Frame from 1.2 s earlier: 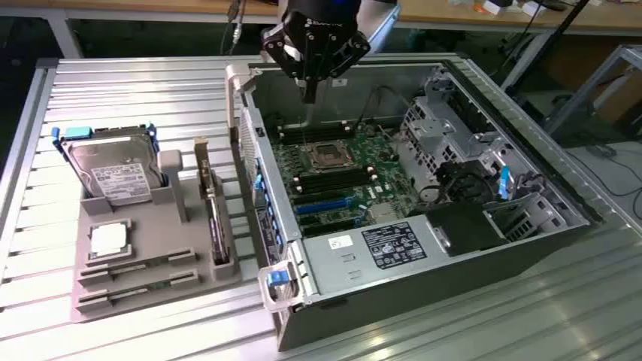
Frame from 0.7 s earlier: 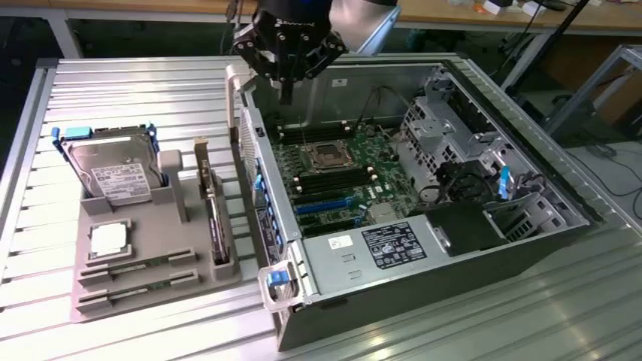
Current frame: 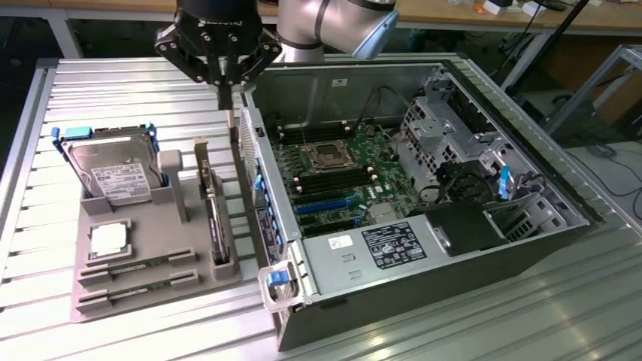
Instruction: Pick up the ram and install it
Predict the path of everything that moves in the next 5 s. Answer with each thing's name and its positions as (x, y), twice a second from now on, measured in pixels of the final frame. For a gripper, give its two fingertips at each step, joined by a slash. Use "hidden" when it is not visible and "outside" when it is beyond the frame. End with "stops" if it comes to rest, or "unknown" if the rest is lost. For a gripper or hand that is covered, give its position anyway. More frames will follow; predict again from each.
black two-finger gripper: (222, 108)/(230, 108) (188, 112)/(196, 111) (164, 122)/(172, 121) (155, 141)/(163, 139) (145, 159)/(155, 158) (136, 178)/(146, 176) (132, 188)/(142, 186) (132, 193)/(142, 191) (131, 198)/(141, 196) (131, 203)/(141, 201) (130, 207)/(141, 205)

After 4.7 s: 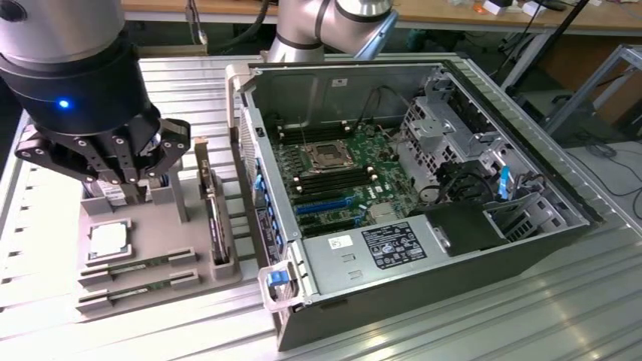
black two-finger gripper: (130, 205)/(140, 203) (129, 209)/(141, 207) (128, 213)/(142, 211) (126, 217)/(143, 215) (126, 222)/(144, 219) (129, 227)/(146, 222) (131, 230)/(147, 224) (133, 233)/(148, 226) (134, 236)/(148, 226) (135, 239)/(148, 228) (136, 242)/(148, 230)

